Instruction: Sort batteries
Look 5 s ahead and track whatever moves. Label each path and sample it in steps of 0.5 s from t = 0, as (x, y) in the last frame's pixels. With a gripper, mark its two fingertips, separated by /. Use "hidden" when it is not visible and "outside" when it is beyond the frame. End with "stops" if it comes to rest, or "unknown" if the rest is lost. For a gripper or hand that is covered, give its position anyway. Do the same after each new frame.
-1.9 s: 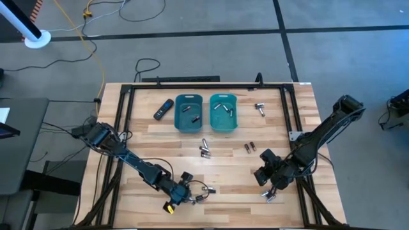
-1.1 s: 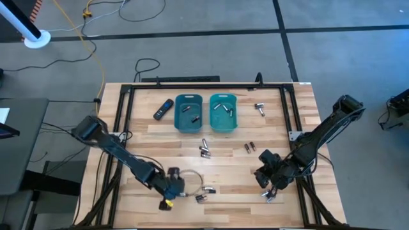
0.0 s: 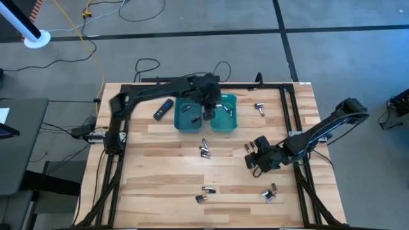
robot's left gripper: (216, 106)/(217, 108) (220, 112)/(221, 114) (219, 110)/(219, 116) (217, 102)/(220, 107) (210, 135)/(212, 142) (186, 163)/(188, 169) (184, 173)/(188, 179) (200, 185)/(201, 191) (198, 193)/(199, 199) (196, 193)/(197, 199) (195, 202)/(196, 207)
robot's right gripper: (246, 158)/(249, 157) (242, 153)/(245, 152) (242, 153)/(245, 152) (242, 154)/(246, 153) (247, 166)/(249, 163) (248, 168)/(250, 165) (250, 171)/(251, 167) stops

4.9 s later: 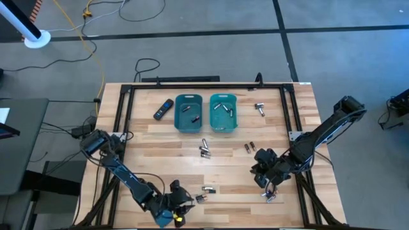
black and copper battery: (200, 197) (200, 197) (201, 196) (201, 195) (200, 193) (200, 192) (200, 189) stops
black and copper battery: (202, 200) (202, 200) (202, 199) hidden hidden hidden (201, 192) stops
robot's left gripper: (195, 201)/(196, 206) (202, 209)/(203, 214) (203, 198)/(204, 203) (202, 202)/(202, 207) (204, 202)/(204, 207) (205, 199)/(205, 204) (205, 197)/(206, 202) (206, 196)/(206, 199) (204, 193)/(205, 197) (204, 194)/(204, 198) (206, 191)/(207, 195)

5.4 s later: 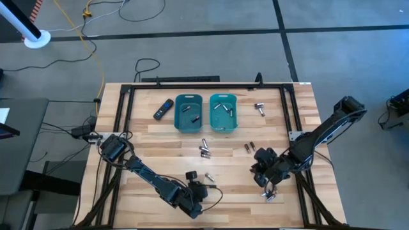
black and copper battery: hidden hidden hidden hidden (183, 155) (181, 144) (178, 136) stops
silver battery: (210, 177) (217, 167) (224, 158) (232, 149) (238, 140) (244, 132) (250, 124) (255, 118) (259, 113) stops
robot's left gripper: (206, 189)/(206, 192) (203, 188)/(203, 191) (203, 183)/(203, 185) (206, 146)/(207, 147) (196, 111)/(197, 112) (191, 108)/(192, 109) (192, 107)/(194, 110) (189, 98)/(192, 101) (169, 108)/(171, 110) (168, 125)/(170, 129) (168, 132)/(169, 137)
robot's right gripper: (250, 171)/(252, 168) (251, 171)/(252, 168) (251, 171)/(252, 168) (250, 171)/(252, 168) (247, 165)/(249, 162) (244, 156)/(247, 153) (242, 150)/(246, 148) stops

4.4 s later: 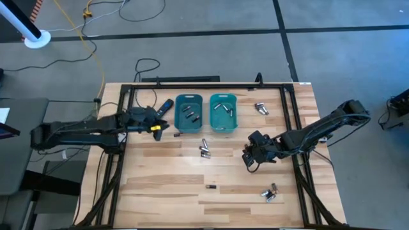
black and copper battery: (178, 135) (178, 135) (178, 135) (179, 135) (182, 135) (184, 135) (184, 136) (184, 137) (186, 144) hidden hidden
robot's left gripper: (168, 122)/(170, 126) (167, 131)/(169, 136) (166, 132)/(168, 137) (170, 132)/(172, 137) (177, 134)/(178, 139) (178, 137)/(179, 142) (180, 139)/(181, 144) (183, 136)/(184, 141) (183, 147)/(183, 149) (192, 127)/(192, 128) (192, 108)/(193, 109)

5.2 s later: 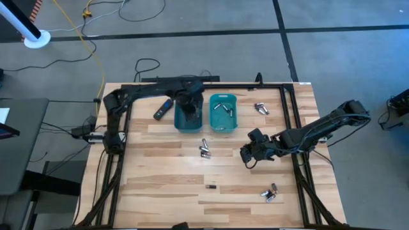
robot's left gripper: (191, 111)/(192, 113) (190, 113)/(191, 117) (190, 100)/(192, 106) (176, 100)/(180, 105) (171, 127)/(175, 129) (173, 135)/(178, 138) (173, 132)/(178, 135) stops
robot's right gripper: (240, 149)/(243, 147) (240, 149)/(243, 147) (246, 144)/(249, 142) (255, 123)/(258, 122) (253, 98)/(258, 97) (251, 98)/(263, 95) (248, 95)/(260, 95) (249, 94)/(261, 94) (246, 93)/(258, 93) (247, 87)/(258, 87) (247, 89)/(258, 90)

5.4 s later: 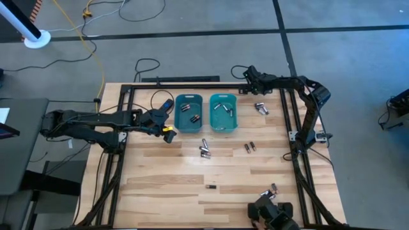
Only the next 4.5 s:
robot's right gripper: (246, 90)/(258, 90) (248, 89)/(257, 90) (248, 94)/(256, 94) (250, 93)/(258, 93) (224, 87)/(231, 84) (193, 103)/(197, 96) (188, 117)/(192, 109) (190, 120)/(192, 112) (189, 119)/(193, 111) (187, 116)/(193, 108)

